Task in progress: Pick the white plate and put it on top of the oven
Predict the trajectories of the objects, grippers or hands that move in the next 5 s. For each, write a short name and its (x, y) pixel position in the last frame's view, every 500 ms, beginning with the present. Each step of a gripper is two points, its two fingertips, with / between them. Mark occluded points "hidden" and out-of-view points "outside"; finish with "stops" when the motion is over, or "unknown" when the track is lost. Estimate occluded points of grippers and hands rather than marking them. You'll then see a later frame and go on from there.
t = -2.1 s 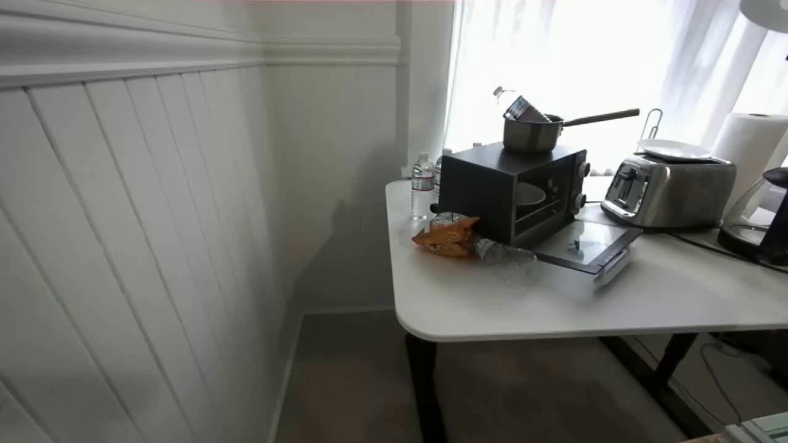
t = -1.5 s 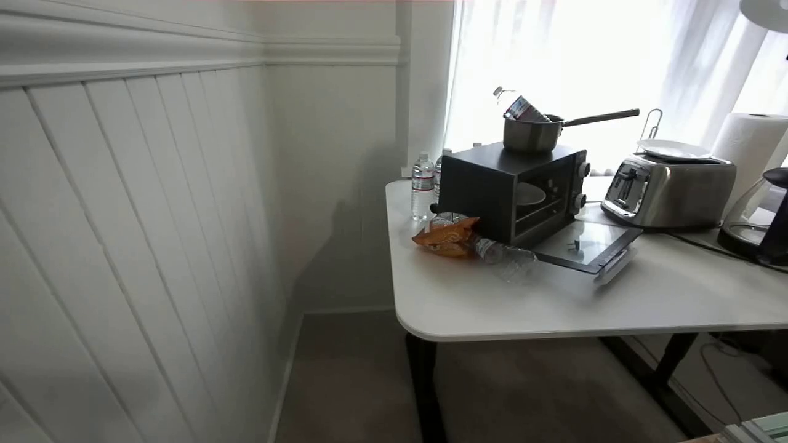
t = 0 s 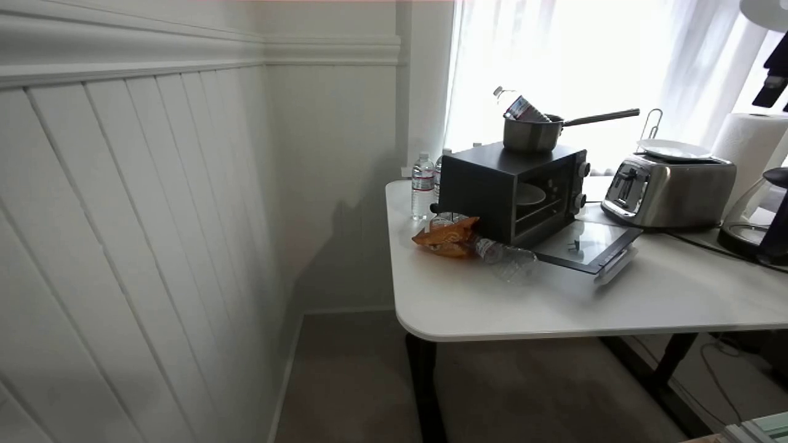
gripper: outside/(762, 107) (745, 148)/(712, 129) (700, 191)/(670, 165) (659, 211)/(635, 182) (646, 211)/(623, 183) (621, 218)/(599, 188) (583, 217)/(568, 186) (569, 215)/(557, 183) (569, 214)/(557, 183) (565, 213)/(554, 181) (552, 212)/(542, 182)

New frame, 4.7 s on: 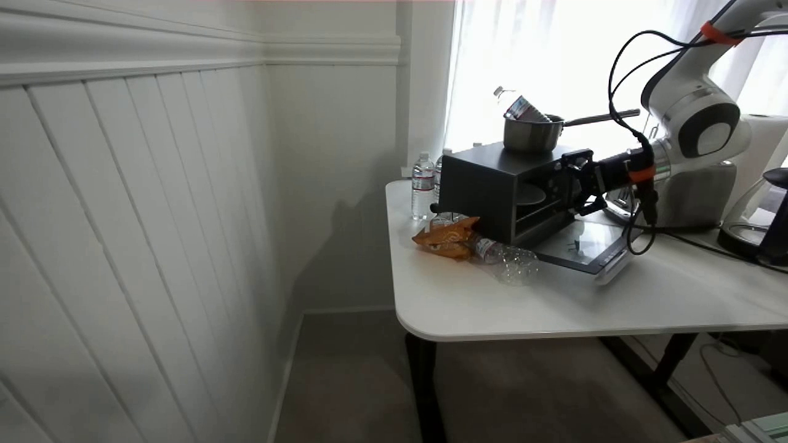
white plate: (512, 193) (512, 193) (512, 193) (512, 193) (512, 193) (512, 192) (512, 191) (512, 190) (518, 190) (531, 191) (551, 197)
gripper: (556, 211)/(546, 179) (548, 211)/(541, 189) (549, 207)/(544, 191) (545, 203)/(542, 193) (540, 203)/(537, 192) (534, 202)/(532, 194) (533, 199)/(533, 198) (533, 199)/(533, 197) (538, 195)/(537, 194) (550, 196)/(550, 194) (574, 205)/(573, 203)

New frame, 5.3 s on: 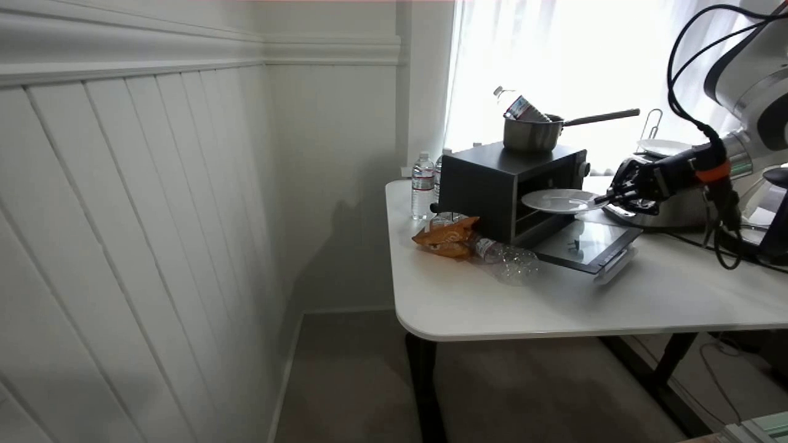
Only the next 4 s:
white plate: (564, 201) (593, 191) (600, 164) (551, 144) (519, 150) (506, 152) (499, 153) stops
gripper: (596, 207)/(596, 205) (628, 199)/(628, 197) (632, 174)/(631, 172) (587, 152)/(587, 150) (549, 157)/(548, 156) (531, 158)/(530, 157) (527, 163)/(522, 150) (538, 161)/(526, 130) (559, 168)/(538, 137)

